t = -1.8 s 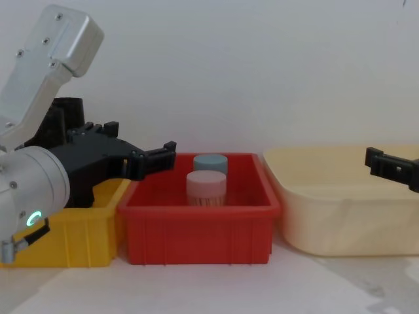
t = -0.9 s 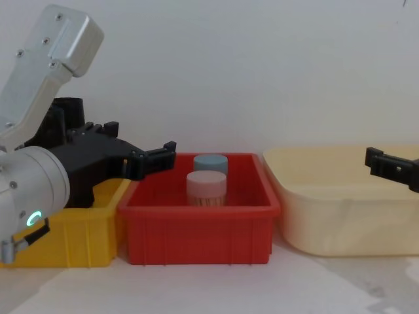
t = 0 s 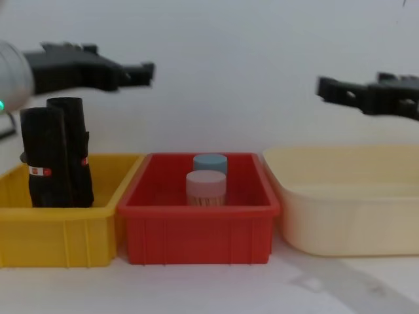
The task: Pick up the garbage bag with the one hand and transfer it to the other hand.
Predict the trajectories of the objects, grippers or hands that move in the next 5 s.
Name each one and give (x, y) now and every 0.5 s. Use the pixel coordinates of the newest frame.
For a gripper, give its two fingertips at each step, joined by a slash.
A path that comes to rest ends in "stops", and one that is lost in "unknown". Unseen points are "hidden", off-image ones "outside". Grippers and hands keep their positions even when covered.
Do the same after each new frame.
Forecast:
left gripper: (151, 75)/(93, 56) (48, 42)/(0, 38) outside (1, 65)/(0, 65) (24, 84)/(0, 84) (46, 105)/(18, 103) (51, 118)/(26, 116) (57, 124)/(32, 121) (62, 127)/(37, 123) (66, 129)/(42, 125) (65, 130)/(46, 126)
right gripper: (320, 89)/(380, 84) (216, 54)/(258, 53) (174, 69)/(209, 65) (169, 97)/(202, 91) (170, 118)/(202, 111) (172, 145)/(202, 137) (174, 162)/(203, 154) (175, 173)/(203, 164) (177, 182)/(204, 173) (177, 191)/(203, 180) (177, 194)/(198, 185)

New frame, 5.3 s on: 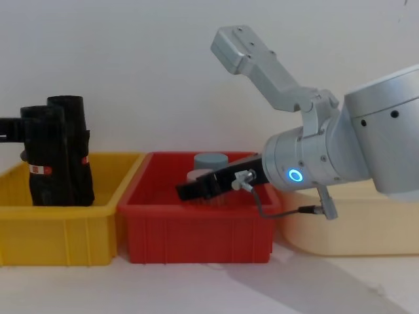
black garbage bag roll: (48, 170) (48, 170) (48, 170) (48, 170) (46, 170) (39, 126) (72, 51) (144, 14) (235, 10) (301, 9) (331, 11)
pink-lidded toothpick jar: (206, 204) (205, 204) (205, 204) (204, 204) (204, 204) (206, 164) (242, 98) (310, 68) (377, 75) (417, 108) (417, 181)
left gripper: (62, 130)/(50, 127) (56, 129)/(53, 127) (56, 129)/(52, 127) (54, 129)/(51, 127) (53, 129)/(50, 127) (40, 82)/(38, 82) (69, 7)/(65, 10) (142, 0)/(136, 0) (234, 0)/(227, 0) (302, 0)/(294, 0) (334, 0)/(325, 0)
right gripper: (178, 192)/(193, 186) (179, 192)/(189, 186) (179, 192)/(189, 186) (179, 192)/(188, 187) (178, 192)/(187, 187) (181, 149)/(190, 145) (218, 82)/(227, 80) (286, 52)/(297, 52) (357, 59)/(368, 58) (399, 67)/(413, 67) (398, 79)/(418, 78)

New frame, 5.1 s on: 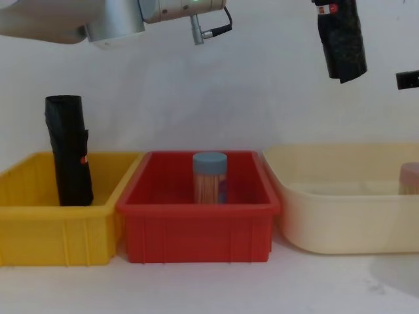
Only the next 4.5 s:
black garbage bag roll: (337, 11) (340, 11) (343, 12) (344, 12) (341, 11) (337, 11) (334, 10) (341, 8) (371, 56) (414, 179)
left gripper: (340, 0)/(331, 0) (344, 0)/(335, 0) (347, 0)/(338, 0) (348, 0)/(338, 0) (348, 0)/(338, 0) (348, 0)/(337, 0) (353, 0)/(332, 0) (360, 0)/(324, 0) stops
right gripper: (398, 81)/(418, 80) (374, 73)/(407, 70) (351, 65)/(394, 57) (329, 55)/(369, 47) (317, 45)/(350, 40) (309, 36)/(333, 33) (303, 29)/(322, 28) (311, 27)/(328, 27) (340, 27)/(363, 26) (381, 28)/(418, 26)

